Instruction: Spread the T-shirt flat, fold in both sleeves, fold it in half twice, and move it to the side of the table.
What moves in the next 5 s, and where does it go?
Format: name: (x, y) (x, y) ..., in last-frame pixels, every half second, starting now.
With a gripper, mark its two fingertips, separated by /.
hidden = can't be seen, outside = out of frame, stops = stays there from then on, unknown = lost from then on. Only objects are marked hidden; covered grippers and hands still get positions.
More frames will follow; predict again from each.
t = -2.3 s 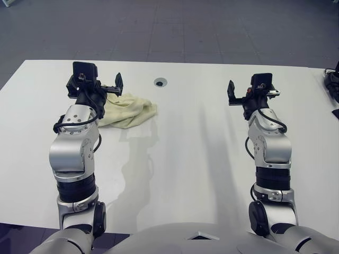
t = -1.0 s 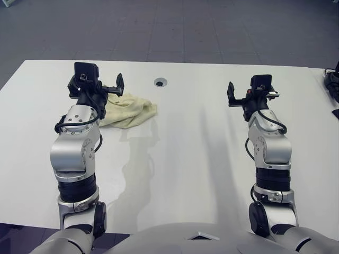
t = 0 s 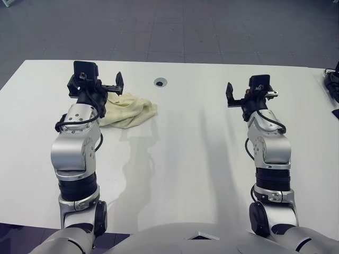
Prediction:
pale yellow T-shirt: (121, 110) (121, 110) (169, 138) (180, 148) (181, 150) (181, 150) (185, 155) (189, 162) (187, 160) (184, 162) (188, 133)
left gripper: (120, 72)/(74, 74) (112, 76)/(73, 75) (167, 131)/(137, 116) (179, 140)/(148, 123) (178, 136)/(145, 120) (177, 139)/(146, 123) (182, 129)/(153, 108) (195, 121)/(180, 93) (196, 144)/(193, 122) (190, 150)/(190, 142) (177, 101)/(176, 96)
right gripper: (229, 83)/(269, 85) (226, 84)/(264, 86) (207, 110)/(231, 102) (201, 152)/(217, 138) (196, 167)/(210, 154) (194, 161)/(207, 151) (208, 170)/(215, 162) (226, 182)/(227, 175) (224, 175)/(226, 168) (223, 171)/(225, 165) (224, 131)/(228, 125)

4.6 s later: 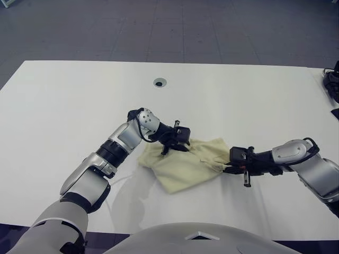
pale yellow T-shirt: (183, 163) (189, 125) (192, 75) (183, 32) (177, 74) (179, 119) (181, 155) (183, 155) (188, 158) (189, 161) (188, 161)
left gripper: (189, 150)/(190, 146) (174, 89)/(173, 83) (155, 40)/(152, 34) outside (137, 61)/(137, 57) (144, 136)/(144, 132) (147, 189)/(145, 182) (135, 156)/(127, 134) (123, 151)/(111, 122) (149, 109)/(126, 81) (164, 115)/(150, 92)
right gripper: (223, 171)/(225, 165) (224, 121)/(229, 115) (227, 57)/(234, 50) outside (216, 53)/(215, 45) (225, 129)/(224, 121) (232, 185)/(232, 174) (233, 160)/(237, 138) (251, 154)/(255, 127) (223, 110)/(236, 89) (208, 113)/(216, 94)

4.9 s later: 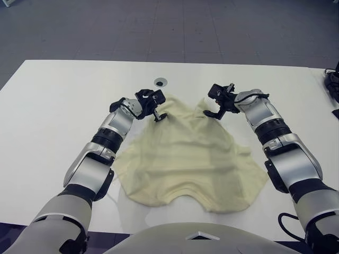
pale yellow T-shirt: (189, 161) (185, 159) (186, 159) (185, 158) (187, 158) (186, 157) (186, 156) (185, 156) (185, 156) (180, 155) (174, 153)
left gripper: (167, 114)/(154, 91) (153, 119)/(137, 97) (153, 107)/(132, 88) (155, 104)/(137, 86) (148, 102)/(129, 85) (127, 123)/(108, 114) (106, 143)/(87, 143) (117, 170)/(95, 167) (121, 168)/(107, 167) (117, 158)/(109, 157) (112, 147)/(108, 146)
right gripper: (203, 112)/(211, 93) (226, 116)/(233, 97) (209, 103)/(225, 89) (212, 114)/(220, 96) (226, 113)/(233, 94) (222, 113)/(235, 100) (218, 113)/(238, 105) (222, 110)/(243, 104) (220, 108)/(242, 102) (222, 108)/(245, 102) (225, 108)/(248, 102)

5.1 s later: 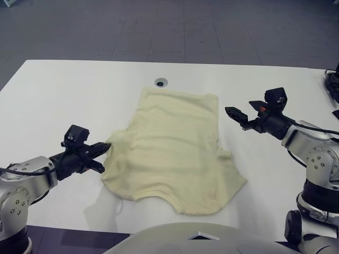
pale yellow T-shirt: (173, 153) (179, 153) (179, 153) (179, 153) (185, 150) (182, 149) (181, 149) (181, 149) (180, 150) (180, 151) (182, 146)
left gripper: (111, 144)/(108, 143) (155, 161)/(150, 158) (148, 131)/(128, 127) (143, 125)/(117, 122) (140, 126)/(113, 124) (143, 124)/(116, 122) (141, 163)/(122, 147) (137, 211)/(127, 180) (141, 209)/(137, 188) (144, 200)/(143, 192) (147, 177)/(146, 173)
right gripper: (225, 108)/(249, 102) (225, 132)/(243, 132) (234, 181)/(244, 177) (238, 179)/(245, 176) (244, 162)/(250, 159) (211, 159)/(217, 155) (221, 185)/(221, 167) (243, 217)/(235, 184) (231, 211)/(226, 187) (222, 200)/(220, 190) (221, 178)/(221, 173)

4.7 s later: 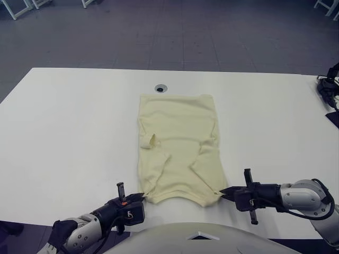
pale yellow T-shirt: (181, 150) (183, 143) (186, 135) (189, 128) (189, 128) (189, 128) (198, 146) (202, 155) (198, 149) (191, 139) (191, 139)
left gripper: (145, 198)/(144, 194) (149, 163)/(148, 159) (153, 129)/(152, 125) (158, 94)/(156, 90) (157, 118)/(151, 105) (156, 142)/(147, 121) (151, 125)/(142, 100) (142, 122)/(125, 97) (140, 126)/(117, 99) (144, 122)/(121, 94) (167, 183)/(160, 153)
right gripper: (221, 196)/(220, 191) (222, 166)/(222, 161) (222, 135)/(223, 130) (223, 105)/(225, 99) (219, 115)/(222, 102) (216, 125)/(218, 105) (197, 158)/(192, 129) (196, 173)/(187, 141) (191, 165)/(186, 133) (173, 152)/(174, 121) (211, 164)/(213, 131)

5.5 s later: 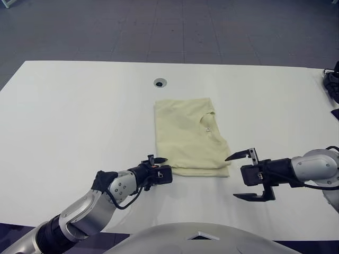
pale yellow T-shirt: (191, 139) (190, 138) (190, 137) (187, 140) (184, 144) (180, 136) (184, 135) (214, 154) (237, 151) (258, 142) (275, 134)
left gripper: (170, 174)/(168, 159) (171, 169)/(169, 165) (170, 168)/(168, 165) (162, 164)/(161, 161) (155, 151)/(153, 146) (154, 112)/(149, 106) (140, 81)/(123, 66) (126, 94)/(99, 72) (124, 92)/(90, 76) (124, 86)/(85, 79) (125, 81)/(81, 82)
right gripper: (233, 195)/(225, 160) (216, 176)/(213, 159) (219, 169)/(217, 165) (219, 164)/(218, 159) (217, 148)/(218, 144) (206, 117)/(207, 111) (203, 109)/(204, 98) (230, 156)/(225, 132) (232, 135)/(240, 117) (229, 97)/(255, 90) (226, 67)/(266, 69)

